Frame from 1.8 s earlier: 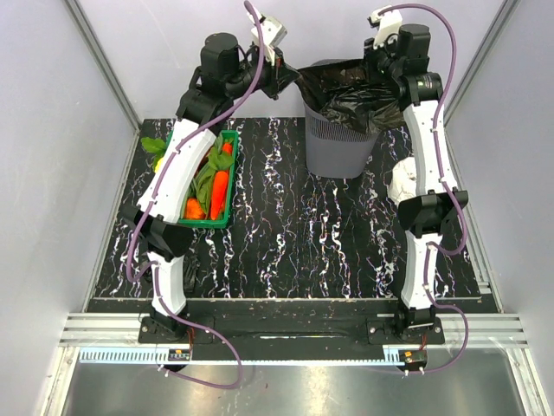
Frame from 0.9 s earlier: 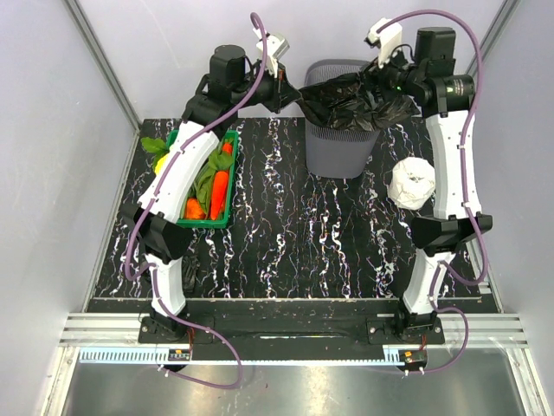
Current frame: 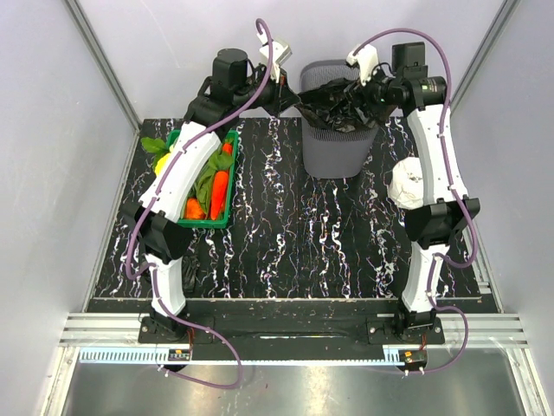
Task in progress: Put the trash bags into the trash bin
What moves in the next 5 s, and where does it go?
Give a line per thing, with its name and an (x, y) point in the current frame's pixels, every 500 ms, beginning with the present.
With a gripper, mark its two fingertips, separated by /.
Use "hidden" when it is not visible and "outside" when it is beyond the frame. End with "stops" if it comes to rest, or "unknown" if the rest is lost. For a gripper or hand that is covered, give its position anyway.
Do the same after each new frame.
black plastic trash bag: (341, 106) (338, 107) (335, 107) (341, 106) (347, 106) (329, 134) (304, 177) (302, 180) (302, 181) (302, 182) (302, 186)
gray slotted trash bin: (339, 119) (339, 119) (339, 119) (353, 118) (367, 118) (342, 146) (313, 182) stops
left gripper: (299, 101)/(299, 98) (299, 104)/(299, 101) (299, 104)/(299, 101) (297, 103)/(297, 100) (294, 102)/(294, 99) (279, 117)/(279, 114) (259, 144)/(259, 141) (259, 152)/(259, 148) (260, 156)/(260, 153) (255, 161)/(255, 157) (244, 178)/(244, 175)
right gripper: (351, 96)/(352, 90) (351, 99)/(351, 90) (360, 129)/(344, 104) (361, 134)/(344, 111) (363, 138)/(345, 118) (349, 162)/(333, 146) (320, 203)/(309, 192) (325, 206)/(316, 195) (333, 206)/(326, 196) (346, 207)/(342, 201) (352, 218)/(350, 213)

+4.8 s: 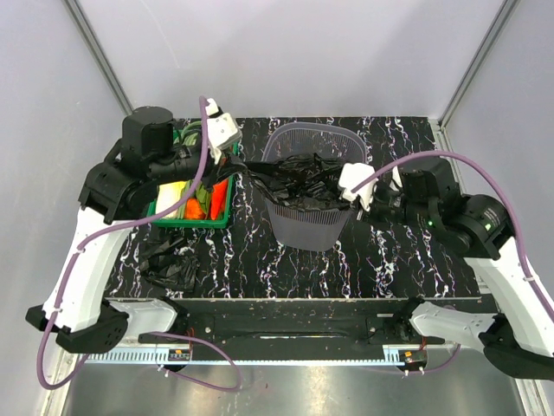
black plastic trash bag: (299, 182) (306, 191) (306, 190) (306, 188) (307, 190) (308, 190) stops
left gripper: (246, 168)/(246, 165) (242, 194)/(243, 191) (244, 196)/(245, 193) (252, 183)/(253, 180) (257, 186)/(258, 183) (259, 190)/(260, 186) (256, 188)/(257, 185) (251, 185)/(252, 182) stops
right gripper: (356, 213)/(353, 208) (347, 225)/(346, 222) (345, 225)/(344, 222) (342, 225)/(341, 222) (343, 224)/(342, 220) (344, 224)/(344, 221) (350, 211)/(349, 204) (348, 192)/(347, 183) (345, 182)/(343, 175) (343, 180)/(341, 173) (332, 177)/(329, 170)

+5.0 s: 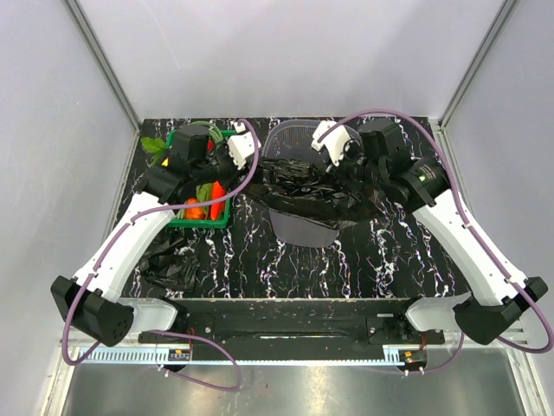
black plastic trash bag: (312, 191) (314, 186) (314, 176) (313, 172) (314, 169) (313, 165) (313, 162) (313, 161) (314, 160) (315, 158) (315, 155)
left gripper: (248, 183)/(249, 179) (248, 179)/(248, 176) (249, 155)/(250, 151) (254, 147)/(254, 143) (257, 146)/(258, 143) (258, 142)/(259, 139) (259, 139)/(260, 135) (259, 139)/(260, 135) (259, 140)/(260, 136) (257, 136)/(258, 132) (257, 130)/(258, 126)
right gripper: (332, 177)/(328, 170) (338, 157)/(336, 152) (334, 142)/(332, 137) (334, 133)/(332, 128) (335, 130)/(333, 126) (336, 128)/(335, 124) (338, 126)/(336, 122) (338, 125)/(337, 121) (339, 124)/(337, 119) (340, 116)/(338, 112) (339, 114)/(337, 109)

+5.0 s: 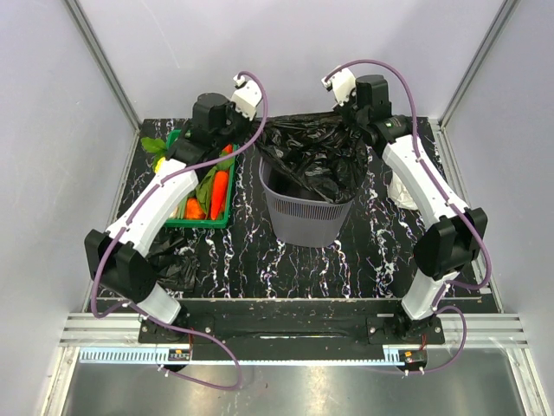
left gripper: (257, 129)/(258, 126) (260, 139)/(261, 135) (264, 150)/(265, 146) (263, 152)/(264, 149) (261, 155)/(262, 151) stops
right gripper: (338, 114)/(337, 109) (338, 116)/(337, 112) (339, 116)/(338, 112) (342, 118)/(340, 113) (348, 120)/(345, 114) (359, 138)/(355, 126) (336, 158)/(328, 141) (307, 177)/(294, 155) (312, 192)/(291, 163) (317, 189)/(295, 167) (322, 192)/(290, 186)

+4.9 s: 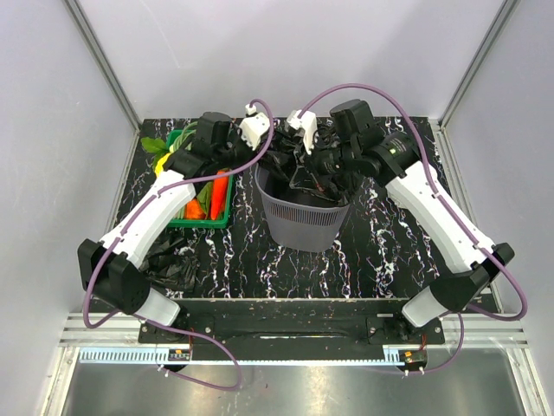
black plastic trash bag: (313, 160) (310, 162) (307, 166) (306, 168) (307, 169) (307, 170) (308, 169) (310, 165) stops
left gripper: (261, 158)/(262, 154) (256, 155)/(257, 152) (250, 158)/(250, 154) (247, 162)/(248, 159) (249, 169)/(250, 166) (252, 176)/(253, 173) (255, 182)/(255, 179) stops
right gripper: (321, 192)/(290, 185) (325, 201)/(290, 196) (325, 217)/(292, 214) (327, 222)/(293, 218) (326, 228)/(294, 223) (326, 231)/(295, 226) (326, 233)/(297, 227) (330, 236)/(303, 227) (350, 209)/(331, 186) (380, 154)/(371, 141) (375, 155)/(371, 148)

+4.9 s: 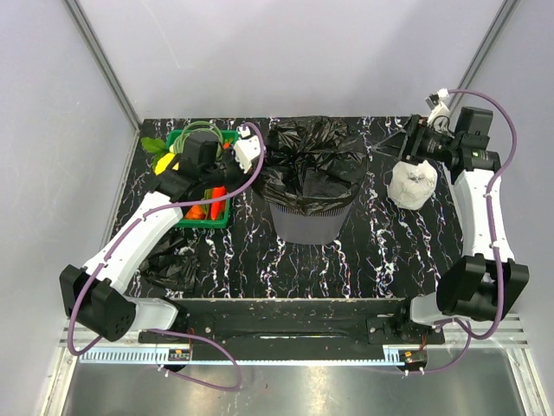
right gripper: (376, 154)/(371, 147) (372, 157)/(370, 153) (370, 160)/(367, 156) (370, 159)/(368, 154) (370, 160)/(369, 156) (370, 162)/(368, 158) (370, 162)/(368, 159) (373, 164)/(371, 160) (372, 163)/(371, 160) (396, 118)/(395, 115) (414, 86)/(413, 82)

